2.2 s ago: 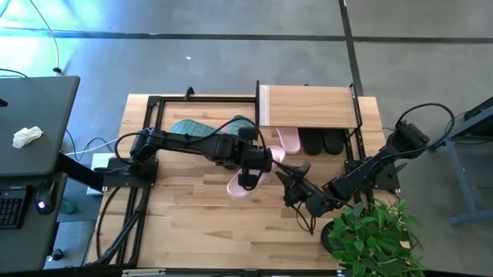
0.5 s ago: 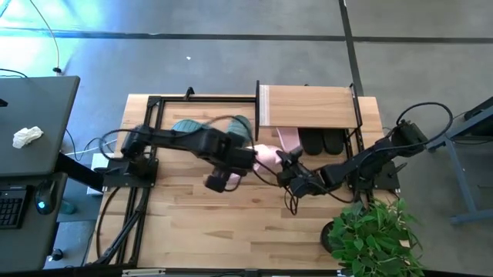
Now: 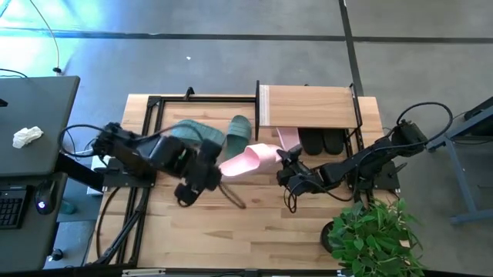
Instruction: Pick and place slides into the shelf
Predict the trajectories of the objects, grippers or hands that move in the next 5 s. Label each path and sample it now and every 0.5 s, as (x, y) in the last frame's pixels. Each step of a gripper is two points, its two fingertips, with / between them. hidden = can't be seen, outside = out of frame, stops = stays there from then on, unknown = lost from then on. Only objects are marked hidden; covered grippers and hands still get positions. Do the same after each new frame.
pink slide sandal: (251, 160) (247, 168) (248, 168) (248, 168) (247, 169) (245, 170) (244, 172) (243, 175) stops
robot's left gripper: (214, 169)/(209, 179) (211, 167)/(206, 177) (224, 171)/(218, 186) (223, 174)/(219, 186) (223, 172)/(220, 181) (212, 171)/(212, 179) (207, 175)/(208, 185) (219, 175)/(219, 185) (224, 184)/(223, 194) (224, 186)/(223, 196) (224, 188)/(224, 193)
robot's right gripper: (277, 152)/(277, 152) (272, 158)/(272, 157) (271, 158)/(271, 158) (271, 158)/(271, 158) (271, 159)/(271, 158) (269, 159)/(269, 159) (267, 160)/(267, 160) (267, 163)/(267, 163) stops

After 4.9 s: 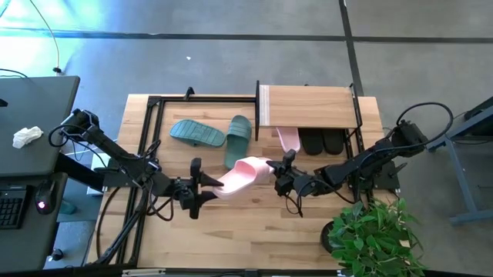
pink slide sandal: (243, 176) (243, 175) (246, 167) (254, 173) (263, 174) (266, 166) (270, 161) (268, 155) (267, 148) (266, 145) (266, 142)
robot's left gripper: (224, 186)/(224, 195) (224, 187)/(224, 190) (231, 187)/(231, 189) (245, 196)/(245, 198) (262, 195)/(261, 197) (265, 185)/(264, 187) (267, 180)/(266, 182) (266, 172)/(265, 173) (264, 164)/(263, 165) (266, 161)/(264, 162) (268, 159)/(266, 160)
robot's right gripper: (266, 164)/(267, 163) (266, 164)/(267, 161) (266, 163)/(268, 155) (282, 152)/(287, 145) (284, 138)/(289, 130) (299, 150)/(299, 149) (300, 158)/(300, 158) stops

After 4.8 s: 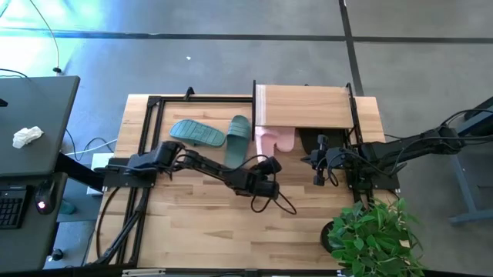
robot's left gripper: (267, 161)/(265, 162) (267, 155)/(266, 156) (269, 155)/(266, 156) (272, 154)/(264, 159) (274, 156)/(265, 166) (265, 158)/(263, 167) (261, 144)/(261, 145) (259, 143)/(259, 143) (256, 147)/(256, 147) (257, 146)/(257, 146) (260, 145)/(259, 149)

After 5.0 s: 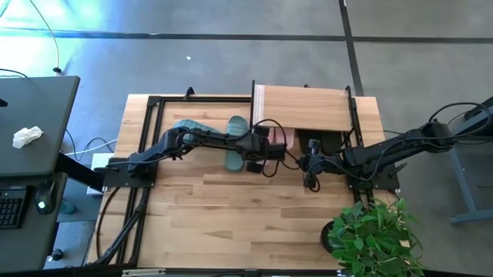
pink slide sandal: (263, 137) (263, 138) (263, 139) (263, 137) (263, 134) (263, 129) stops
robot's left gripper: (260, 145)/(259, 149) (261, 165)/(260, 169) (258, 184)/(258, 184) (258, 170)/(258, 170) (260, 159)/(260, 159) (263, 154)/(263, 154) (263, 153)/(263, 153) (265, 160)/(265, 162) (258, 171)/(255, 176) (234, 179)/(231, 185) (228, 168)/(225, 178)

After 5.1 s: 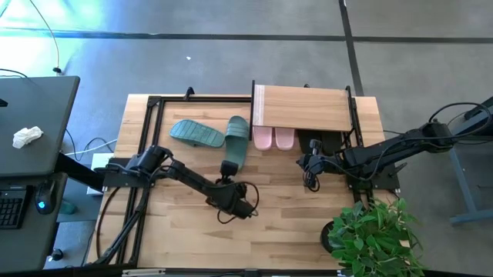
teal slide sandal: (236, 143) (237, 143) (237, 143) (237, 142) (236, 152) (242, 177) (254, 163) (268, 119) (276, 101) (286, 99) (288, 100)
robot's left gripper: (229, 167)/(226, 177) (232, 161)/(230, 173) (235, 160)/(234, 171) (237, 165)/(237, 168) (236, 176)/(236, 177) (234, 199)/(234, 201) (246, 207)/(245, 209) (255, 157)/(256, 158) (272, 126)/(272, 127) (277, 126)/(277, 128) (287, 116)/(287, 118)
robot's right gripper: (296, 162)/(296, 162) (296, 162)/(296, 162) (296, 162)/(296, 162) (296, 162)/(296, 162) (296, 162)/(296, 162) (296, 162)/(296, 162) (296, 162)/(296, 162) (296, 162)/(296, 162) (300, 161)/(300, 161) (315, 149)/(315, 149) (330, 139)/(330, 139)

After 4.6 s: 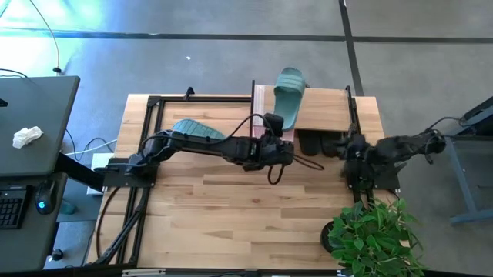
teal slide sandal: (288, 99) (288, 100) (287, 101) (288, 105) (288, 110) stops
robot's left gripper: (281, 124)/(281, 126) (286, 117)/(286, 119) (286, 127)/(286, 129) (283, 132)/(283, 133) (284, 135)/(283, 136) (284, 134)/(284, 137) (286, 130)/(284, 141) (286, 131)/(282, 147) (254, 156)/(250, 170) (232, 166)/(229, 177) (207, 153)/(208, 163)

